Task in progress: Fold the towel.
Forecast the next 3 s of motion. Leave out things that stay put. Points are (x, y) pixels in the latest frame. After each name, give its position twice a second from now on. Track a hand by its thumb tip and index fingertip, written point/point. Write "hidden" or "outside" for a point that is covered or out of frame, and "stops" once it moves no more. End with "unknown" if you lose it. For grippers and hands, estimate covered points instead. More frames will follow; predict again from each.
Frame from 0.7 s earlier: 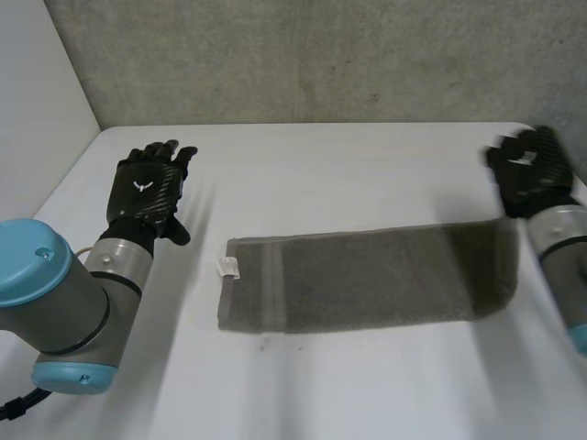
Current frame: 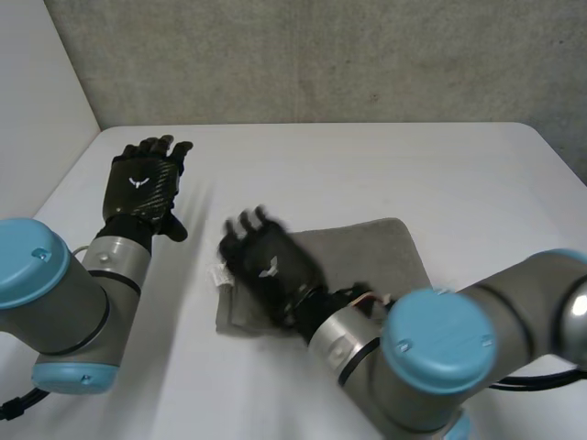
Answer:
grey towel: (322, 279) (322, 279) (318, 282) (292, 289) stops
left hand: (182, 237)/(189, 145) (248, 269)/(269, 178) (221, 259)/(237, 166) (198, 256)/(205, 162) (248, 304)/(261, 212) (242, 283)/(249, 193) (257, 310)/(260, 228)
right hand: (254, 298)/(226, 247) (415, 318)/(398, 266) (376, 273)/(357, 232) (255, 331)/(223, 279) (311, 319)/(287, 243) (326, 292)/(299, 216) (320, 313)/(299, 245)

